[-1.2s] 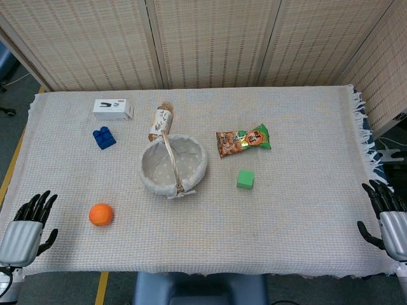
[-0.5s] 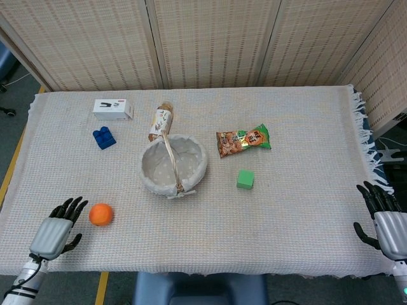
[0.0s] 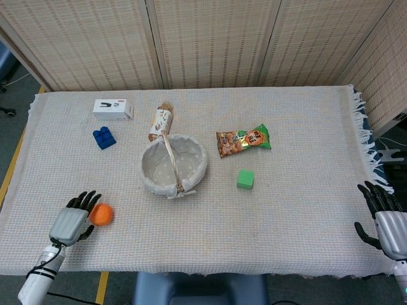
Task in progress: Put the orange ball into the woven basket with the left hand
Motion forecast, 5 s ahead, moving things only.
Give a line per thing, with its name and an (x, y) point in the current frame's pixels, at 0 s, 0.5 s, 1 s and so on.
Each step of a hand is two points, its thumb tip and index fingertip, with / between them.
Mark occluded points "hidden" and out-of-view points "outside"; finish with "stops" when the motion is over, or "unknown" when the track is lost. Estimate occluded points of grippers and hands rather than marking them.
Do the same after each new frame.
orange ball: (101, 215) (102, 215) (103, 214) (103, 211) (102, 208) (103, 185) (123, 167) (140, 159) (144, 158) (148, 161) (155, 163)
left robot hand: (93, 226)/(101, 194) (97, 226)/(104, 195) (100, 226)/(107, 194) (102, 223)/(107, 194) (102, 219)/(105, 193) (104, 197)/(106, 170) (124, 179)/(126, 153) (141, 171)/(143, 145) (146, 170)/(147, 144) (150, 173)/(149, 145) (157, 177)/(153, 143)

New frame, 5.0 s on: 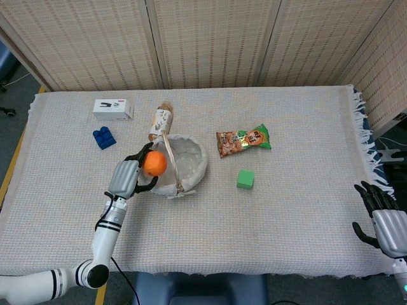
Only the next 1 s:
orange ball: (155, 163) (172, 160) (186, 163)
left robot hand: (157, 177)/(153, 143) (154, 180)/(152, 145) (115, 198)/(120, 164)

